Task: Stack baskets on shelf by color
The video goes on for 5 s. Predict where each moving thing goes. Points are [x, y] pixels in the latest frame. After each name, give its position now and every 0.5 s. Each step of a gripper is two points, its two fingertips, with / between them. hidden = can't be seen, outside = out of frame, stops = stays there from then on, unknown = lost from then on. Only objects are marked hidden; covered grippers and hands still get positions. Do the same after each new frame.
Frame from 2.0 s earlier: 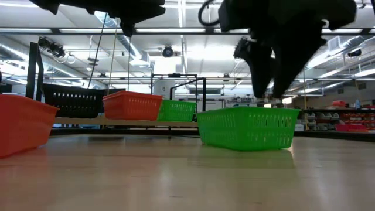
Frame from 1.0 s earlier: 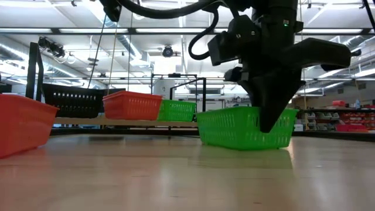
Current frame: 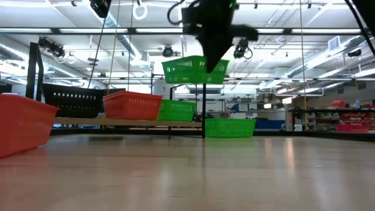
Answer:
green plastic basket: [195, 70] [182, 72] [168, 73] [170, 84] [171, 94] [167, 94] [162, 91] [159, 88] [156, 86] [157, 82] [154, 82]
green plastic basket: [173, 111] [173, 111] [173, 111] [173, 111] [173, 111] [171, 110] [168, 110] [165, 111] stops
robot's right gripper: [209, 72]/[209, 72] [180, 75]/[180, 75] [177, 76]/[177, 76] [180, 88]/[179, 88] [179, 88]/[174, 85] [177, 87]/[174, 84] [175, 83]/[175, 83] [166, 76]/[166, 76] [163, 68]/[163, 68] [173, 72]/[173, 72] [167, 67]/[167, 67]

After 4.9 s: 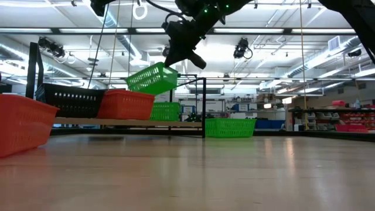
green plastic basket: [152, 79] [159, 92] [164, 103] [166, 108] [166, 108] [166, 108] [167, 109] [167, 108] [168, 108] [167, 107] [165, 106]
robot's right gripper: [166, 66]/[166, 66] [172, 90]/[172, 90] [170, 89]/[169, 88] [171, 91]/[170, 89] [171, 92]/[167, 86] [166, 72]/[164, 65] [168, 104]/[164, 98] [167, 105]/[163, 100] [163, 103]/[162, 98] [159, 102]/[161, 98] [154, 99]/[157, 96]

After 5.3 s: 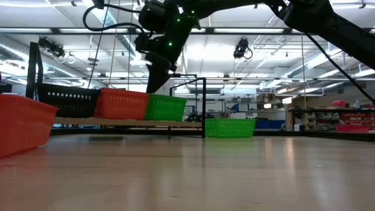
robot's right gripper: [148, 93]/[152, 92] [149, 71]/[154, 72] [126, 55]/[131, 61] [118, 73]/[124, 77] [122, 86]/[128, 88] [133, 99]/[139, 99] [129, 86]/[135, 87] [165, 91]/[169, 89] [156, 91]/[157, 90] [143, 88]/[142, 85] [129, 92]/[130, 88]

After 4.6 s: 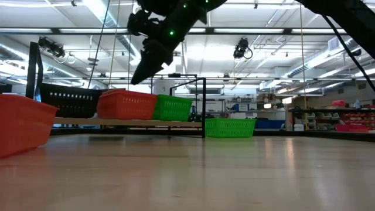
robot's left gripper: outside outside outside outside outside outside [96, 6]/outside outside outside outside outside
robot's right gripper: [134, 84]/[135, 81] [126, 91]/[127, 89] [116, 75]/[118, 74] [176, 76]/[174, 80] [232, 62]/[230, 66] [274, 68]/[271, 75] [286, 62]/[279, 70] [299, 47]/[289, 59] [302, 35]/[292, 49] stops

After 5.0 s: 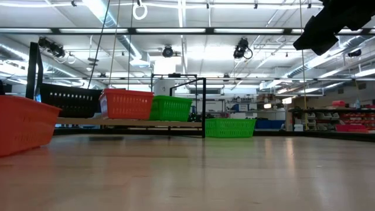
red plastic basket: [22, 125] [22, 125] [22, 125] [21, 122] [56, 65] [121, 30] [150, 45] [155, 53] [179, 31] [162, 43] [135, 64]
robot's left gripper: outside outside outside outside outside [138, 22]/[138, 22] [150, 51]/[150, 51] [157, 54]/[157, 54] [187, 31]/[187, 30] [161, 46]/[162, 46] [131, 71]/[131, 71]
robot's right gripper: [303, 34]/[292, 48] [303, 34]/[293, 48] [304, 34]/[293, 49] [306, 31]/[294, 48] [306, 31]/[294, 47] [284, 18]/[275, 30] [280, 15]/[274, 24] [285, 22]/[283, 29] [286, 25]/[283, 32] [288, 24]/[284, 33] [286, 19]/[282, 28]

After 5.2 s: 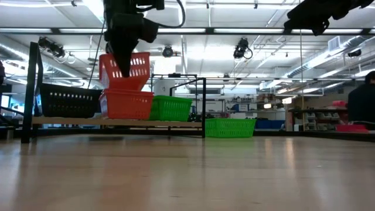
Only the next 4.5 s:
red plastic basket: [124, 73] [124, 84] [126, 97] [126, 100] stops
robot's left gripper: [128, 77]/[128, 77] [126, 83]/[127, 83] [126, 83]/[128, 82] [131, 86]/[133, 83] [130, 98]/[133, 97] [131, 98]/[136, 98] [134, 99]/[140, 98] [137, 98]/[140, 98] [157, 60]/[161, 57] [227, 26]/[229, 23]
robot's right gripper: [286, 18]/[282, 28] [288, 17]/[283, 27] [288, 17]/[283, 27] [288, 17]/[283, 27] [289, 18]/[284, 28] [289, 18]/[284, 28] [291, 17]/[285, 28] [292, 21]/[285, 32] [291, 22]/[284, 33] [286, 47]/[282, 54]

